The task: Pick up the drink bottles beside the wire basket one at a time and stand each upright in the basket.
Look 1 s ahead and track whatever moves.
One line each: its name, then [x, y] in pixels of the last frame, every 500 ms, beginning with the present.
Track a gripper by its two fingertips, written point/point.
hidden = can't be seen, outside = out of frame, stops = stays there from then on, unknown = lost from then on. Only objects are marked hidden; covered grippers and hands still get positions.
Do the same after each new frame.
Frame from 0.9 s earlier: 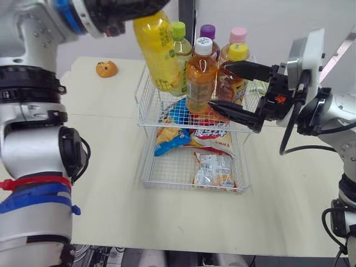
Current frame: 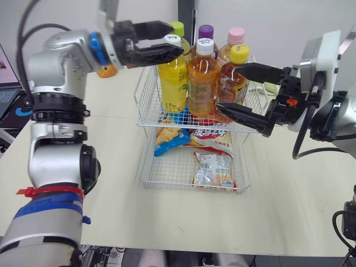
left gripper: [174, 27]/[184, 50] [75, 45]/[98, 54] [78, 122]/[103, 125]
right gripper: [234, 68]/[215, 105] [341, 30]/[309, 52] [336, 117]/[308, 121]

